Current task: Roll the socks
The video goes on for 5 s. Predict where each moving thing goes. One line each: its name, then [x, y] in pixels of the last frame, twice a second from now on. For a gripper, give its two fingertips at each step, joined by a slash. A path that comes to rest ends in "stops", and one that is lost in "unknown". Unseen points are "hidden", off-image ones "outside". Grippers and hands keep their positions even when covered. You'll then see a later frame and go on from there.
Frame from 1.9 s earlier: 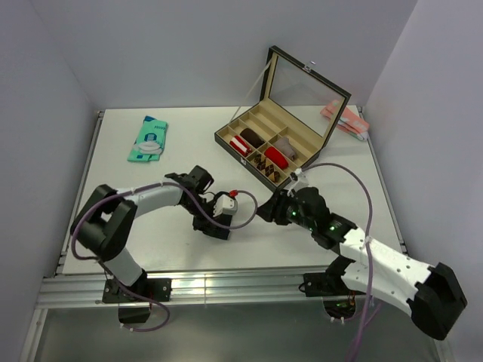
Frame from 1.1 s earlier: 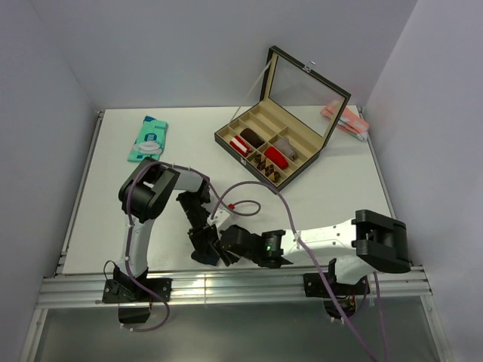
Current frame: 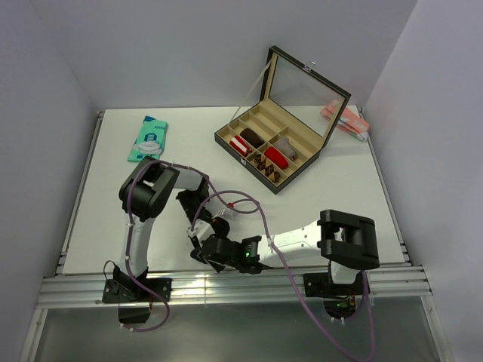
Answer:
dark navy sock: [210, 242] [211, 241] [215, 235] [211, 227] [213, 222] [214, 219] [217, 216] [221, 214] [221, 215] [212, 235] [200, 251]
robot's left gripper: [203, 256]/[203, 257] [207, 237]/[207, 241] [186, 192]/[191, 199] [178, 189]/[191, 211] [191, 208]/[195, 235] [200, 216]/[201, 241] [204, 221]/[204, 234] [208, 227]/[208, 227] [211, 226]/[211, 227] [208, 243]/[208, 243] [192, 261]/[192, 261]
robot's right gripper: [207, 258]/[207, 258] [209, 255]/[209, 255] [216, 249]/[216, 249] [210, 240]/[210, 240] [211, 234]/[211, 234] [213, 230]/[213, 230] [213, 230]/[213, 230] [215, 227]/[217, 227] [234, 212]/[242, 212] [251, 222]/[260, 221] [214, 250]/[223, 243]

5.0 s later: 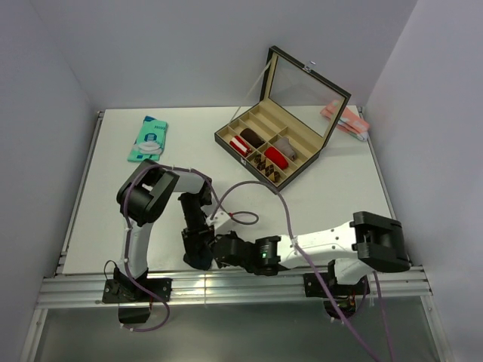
dark navy sock: [199, 252] [199, 252] [200, 251] [204, 246] [206, 239] [207, 236] [209, 238] [210, 239] [209, 235] stops
robot's left gripper: [192, 261]/[192, 261] [192, 260]/[192, 260] [192, 260]/[192, 260] [197, 253]/[197, 254] [198, 228]/[198, 230] [193, 232]/[194, 234] [186, 198]/[192, 211] [181, 181]/[193, 204] [188, 216]/[192, 242] [197, 224]/[199, 246] [202, 228]/[202, 247]
robot's right gripper: [212, 251]/[221, 244] [198, 263]/[208, 253] [197, 268]/[206, 257] [205, 260]/[207, 258] [205, 243]/[207, 241] [206, 254]/[208, 253] [206, 255]/[208, 254] [211, 248]/[213, 247] [210, 242]/[212, 242] stops

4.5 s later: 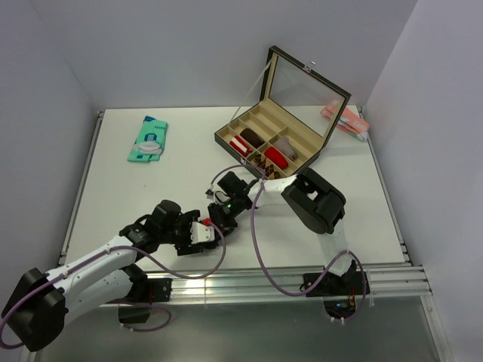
robot's left gripper: [198, 223]/[199, 245] [202, 228]/[203, 247] [206, 236]/[205, 246] [209, 235]/[209, 243] [212, 238]/[211, 244] [211, 236]/[210, 240] [205, 245]/[204, 248] [199, 252]/[199, 253] [198, 251]/[198, 252] [197, 247]/[197, 250] [199, 219]/[200, 225]
robot's right gripper: [210, 242]/[212, 242] [210, 242]/[212, 242] [211, 242]/[212, 242] [213, 238]/[219, 238] [239, 218]/[246, 220] [254, 217]/[261, 218] [217, 246]/[226, 239] [200, 258]/[209, 245] [198, 261]/[205, 249] [201, 253]/[202, 251] [206, 247]/[208, 244]

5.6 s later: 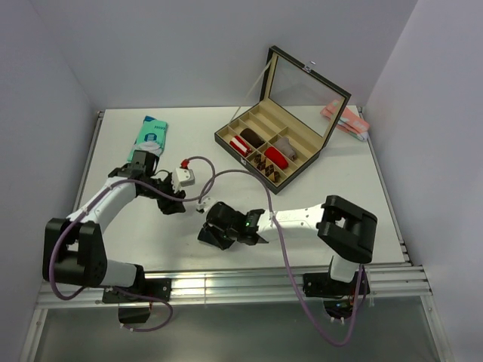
dark navy sock: [213, 236] [215, 233] [216, 232] [216, 231] [219, 231] [222, 231] [221, 231] [219, 230] [217, 229] stops
robot's left gripper: [183, 200]/[185, 210] [199, 214]/[198, 237] [207, 215]/[207, 240] [205, 216]/[207, 241] [207, 220]/[208, 237] [212, 226]/[212, 228] [212, 225]/[212, 230] [204, 223]/[205, 236] [185, 164]/[199, 186] [181, 163]/[197, 187] [191, 210]/[195, 236]
robot's right gripper: [216, 242]/[218, 240] [218, 240]/[221, 238] [217, 239]/[219, 238] [215, 239]/[217, 237] [215, 239]/[217, 238] [220, 240]/[222, 238] [220, 239]/[222, 238] [218, 237]/[221, 236] [216, 236]/[218, 235] [215, 235]/[218, 234] [218, 232]/[220, 231]

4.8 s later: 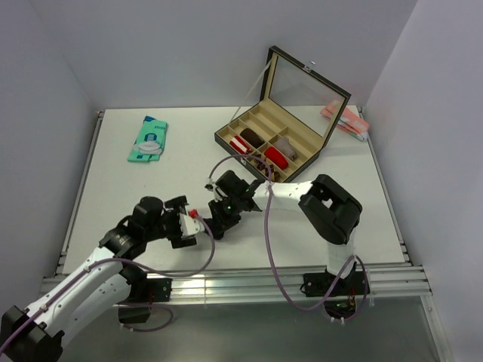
dark navy sock: [217, 227] [216, 225] [216, 225] [216, 225] [218, 224] [222, 223] [225, 223] [227, 223] [229, 224] [227, 227] [222, 229]
robot's left gripper: [188, 205]/[194, 231] [197, 212]/[199, 236] [204, 215]/[205, 237] [210, 219]/[210, 238] [217, 216]/[216, 232] [220, 219]/[217, 232] [224, 222]/[221, 232] [227, 224]/[225, 231] [228, 224]/[225, 230] [227, 228]/[225, 233] [224, 233]/[222, 237]
robot's right gripper: [216, 234]/[219, 233] [219, 231]/[221, 230] [219, 231]/[221, 230] [220, 231]/[222, 230] [221, 231]/[223, 230] [223, 231]/[225, 230] [228, 232]/[230, 231] [237, 229]/[245, 228] [253, 221]/[263, 220] [241, 236]/[252, 230] [229, 239]/[241, 230]

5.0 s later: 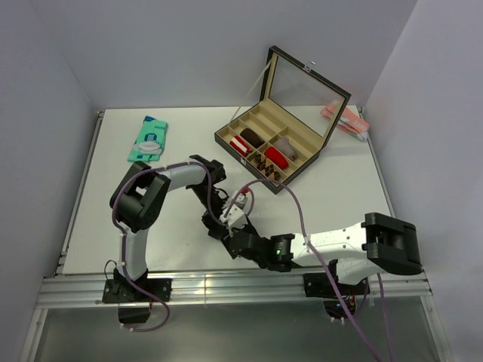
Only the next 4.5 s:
dark navy sock: [221, 229] [223, 229] [223, 228] [222, 227] [221, 225] [224, 225] [232, 224] [235, 201] hidden hidden
robot's left gripper: [224, 233]/[222, 238] [224, 233]/[222, 238] [224, 233]/[222, 237] [224, 231]/[220, 237] [218, 224]/[215, 233] [203, 203]/[204, 211] [186, 170]/[193, 178] [183, 170]/[191, 178] [181, 166]/[190, 174] [181, 158]/[190, 167]
robot's right gripper: [226, 240]/[238, 230] [220, 244]/[230, 232] [222, 241]/[230, 229] [224, 237]/[229, 229] [224, 234]/[228, 227] [224, 233]/[229, 226] [234, 224]/[240, 219] [237, 199]/[244, 195] [251, 125]/[258, 123] [264, 119]/[269, 116]

